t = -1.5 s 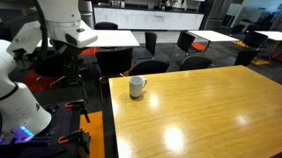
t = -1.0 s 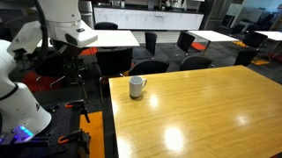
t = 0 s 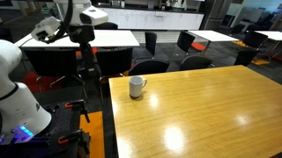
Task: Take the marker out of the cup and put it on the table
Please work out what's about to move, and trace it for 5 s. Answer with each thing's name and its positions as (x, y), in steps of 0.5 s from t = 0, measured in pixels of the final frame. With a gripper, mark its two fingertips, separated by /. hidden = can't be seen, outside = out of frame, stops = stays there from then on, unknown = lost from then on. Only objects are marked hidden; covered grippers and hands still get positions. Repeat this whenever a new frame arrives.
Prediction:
gripper: (94, 75)/(91, 63) (104, 61)/(98, 54) (113, 57)/(106, 52) (119, 58)/(111, 54) (121, 60)/(112, 56) (122, 61)/(112, 57) (124, 62)/(115, 58) (126, 66)/(117, 61) (131, 65)/(122, 60) (132, 68)/(123, 64) (131, 70)/(124, 66)

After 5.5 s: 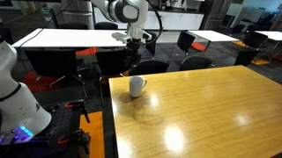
gripper: (133, 70)/(127, 66) (135, 72)/(131, 69) (137, 75)/(133, 72) (137, 77)/(134, 74) (138, 79)/(134, 76) (139, 81)/(136, 79) (138, 83)/(135, 80) (136, 84)/(134, 81) (135, 86)/(133, 83) stops

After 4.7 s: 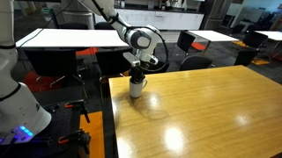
black and white marker: hidden hidden hidden hidden (136, 85) (137, 80) (136, 75) (136, 73) (141, 78) (149, 83) (160, 81)
gripper: (135, 86)/(132, 83) (134, 86)/(132, 84) (133, 86)/(132, 85) (133, 84)/(132, 83) (133, 81)/(132, 80) (134, 76)/(133, 75) (132, 71)/(131, 70) (129, 67)/(129, 66) (134, 73)/(134, 72) (142, 80)/(142, 79) (153, 78)/(153, 77)

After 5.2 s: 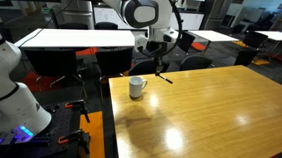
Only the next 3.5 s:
black and white marker: (165, 79) (172, 77) (180, 76) (181, 80) (181, 84) (161, 104) stops
gripper: (158, 75)/(158, 74) (168, 71)/(167, 70) (173, 72)/(173, 71) (176, 76)/(175, 75) (179, 80)/(178, 78) (179, 83)/(176, 77) (174, 80)/(170, 72) (166, 75)/(161, 66)

